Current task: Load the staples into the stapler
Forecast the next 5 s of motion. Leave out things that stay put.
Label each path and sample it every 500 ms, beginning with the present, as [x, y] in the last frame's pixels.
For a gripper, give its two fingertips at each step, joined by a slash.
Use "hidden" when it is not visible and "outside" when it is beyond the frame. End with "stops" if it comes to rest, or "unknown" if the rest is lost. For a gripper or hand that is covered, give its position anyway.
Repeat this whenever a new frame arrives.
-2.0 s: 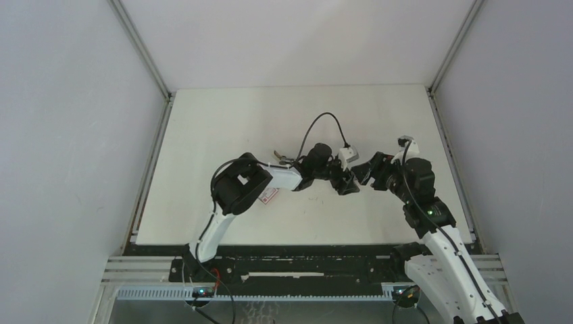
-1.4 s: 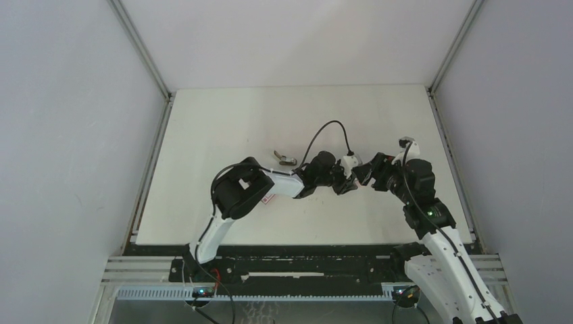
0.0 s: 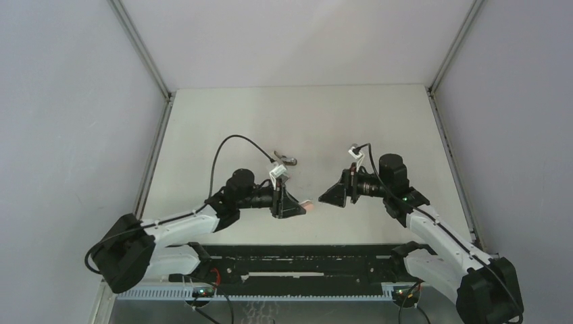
robot's left gripper: [303, 207]/[306, 211] [300, 213]/[301, 217] [300, 215]/[301, 219] [293, 206]/[299, 219] [291, 195]/[301, 211] [299, 204]/[306, 216] [303, 209]/[306, 216] stops
robot's right gripper: [320, 197]/[327, 191] [309, 217]/[309, 207] [304, 217]/[303, 215] [304, 211]/[304, 209] [306, 209]/[307, 208] [307, 211]/[308, 210] [307, 211]/[309, 210] [313, 197]/[319, 196] [312, 201]/[316, 201] [314, 208]/[316, 208] [316, 207]/[318, 207]

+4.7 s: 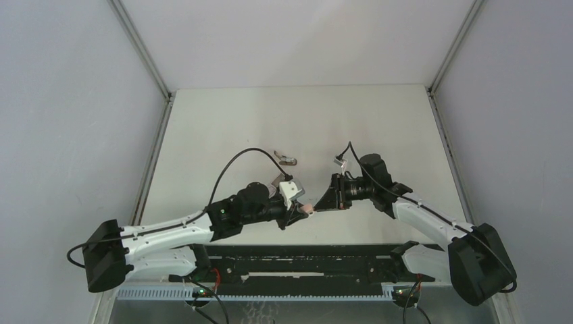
small pink stapler: [305, 209] [302, 206] [302, 204] [301, 203] [301, 202] [301, 199] [308, 193] [314, 190] stops
robot's left gripper: [306, 210]/[307, 213] [302, 206]/[304, 209] [303, 204]/[305, 208] [301, 203]/[303, 207] [302, 202]/[304, 206] [299, 192]/[309, 211] [289, 169]/[308, 178] [301, 179]/[319, 183] [304, 183]/[317, 186] [309, 184]/[314, 185] [308, 183]/[311, 183]
robot's right gripper: [314, 209]/[316, 209] [314, 207]/[316, 209] [309, 204]/[310, 206] [307, 207]/[308, 208] [306, 205]/[307, 206] [307, 203]/[307, 203] [315, 193]/[316, 193] [318, 190]/[318, 190] [320, 190]/[320, 189] [320, 189]/[321, 189] [325, 188]/[325, 188]

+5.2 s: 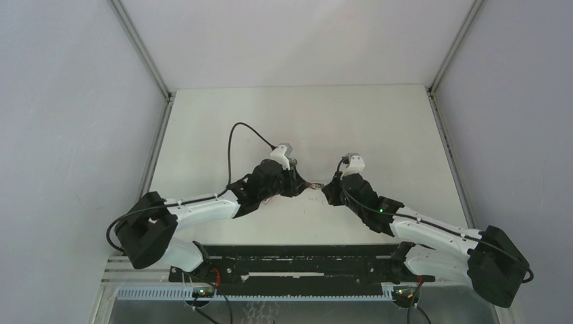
small pink stapler: [315, 186] [311, 183] [309, 184] [308, 185] [308, 185] [307, 183] [281, 180] [251, 178] [254, 175] [253, 175] hidden
robot's left gripper: [305, 183]/[307, 183] [292, 181]/[295, 181] [282, 179]/[293, 181] [289, 180]/[295, 182] [292, 182]/[297, 183] [294, 181]/[295, 181] [254, 175]/[256, 175] [239, 175]/[242, 174] [242, 172]/[248, 170] [228, 159]/[244, 156] [276, 177]/[281, 179]
robot's right gripper: [325, 188]/[325, 188] [325, 185]/[325, 185] [324, 188]/[324, 188] [321, 187]/[321, 187] [321, 186]/[321, 186] [322, 186]/[323, 185] [325, 184]/[333, 184] [326, 187]/[335, 187] [326, 188]/[335, 188] [327, 191]/[337, 190] [328, 192]/[339, 191]

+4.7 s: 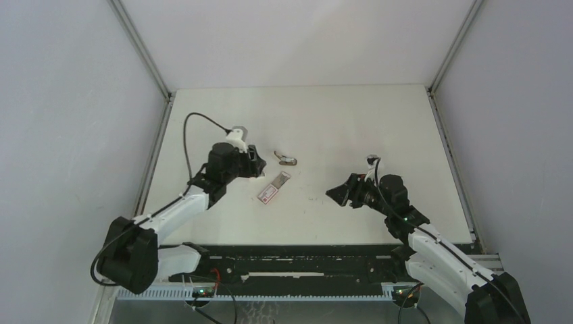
red and white staple box: [274, 188] [274, 188] [274, 188] [274, 188] [274, 188] [276, 187] [277, 186] [277, 186] [277, 186] [277, 186] [286, 199]
robot's left gripper: [252, 161]/[264, 162] [280, 176]/[284, 178] [279, 180]/[281, 182] [279, 182]/[280, 183] [283, 181]/[283, 181] [284, 180]/[284, 180] [283, 173]/[283, 173] [277, 181]/[285, 184] [276, 171]/[288, 176] [275, 176]/[287, 180] [283, 190]/[294, 192]
robot's right gripper: [328, 191]/[338, 190] [329, 191]/[339, 191] [328, 192]/[339, 192] [328, 192]/[338, 191] [328, 192]/[338, 191] [327, 192]/[337, 192] [327, 192]/[336, 192] [318, 193]/[328, 192] stops

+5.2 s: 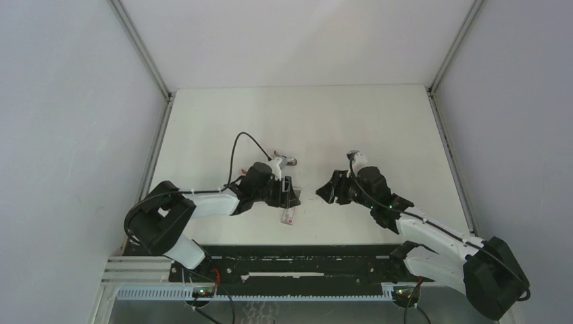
robot's left gripper: [288, 200]/[300, 202] [260, 171]/[274, 172] [223, 172]/[238, 168] [221, 172]/[238, 168] [222, 172]/[238, 168] [222, 173]/[239, 169] [230, 174]/[246, 170] [227, 173]/[244, 170] [218, 168]/[236, 164] stops
robot's right gripper: [317, 192]/[327, 191] [296, 189]/[304, 187] [290, 196]/[296, 193] [294, 194]/[297, 193] [294, 196]/[297, 194] [294, 195]/[296, 194] [297, 185]/[299, 184] [326, 190]/[328, 189] stops

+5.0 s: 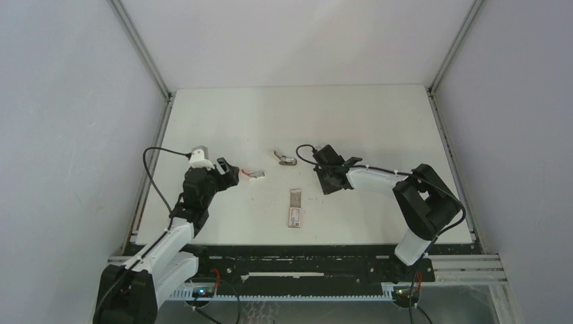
small pink stapler: [253, 175] [253, 175] [253, 175] [259, 177] [280, 191] stops
robot's left gripper: [219, 172]/[237, 168] [228, 178]/[244, 173] [241, 170]/[249, 168] [249, 171]/[252, 170] [276, 181]/[278, 182] [266, 172]/[277, 179] [230, 159]/[248, 161] [225, 157]/[244, 158] stops
robot's right gripper: [326, 190]/[328, 189] [325, 185]/[327, 184] [325, 180]/[327, 180] [322, 181]/[323, 180] [302, 192]/[303, 191] [294, 195]/[295, 193] [283, 193]/[285, 191] stops

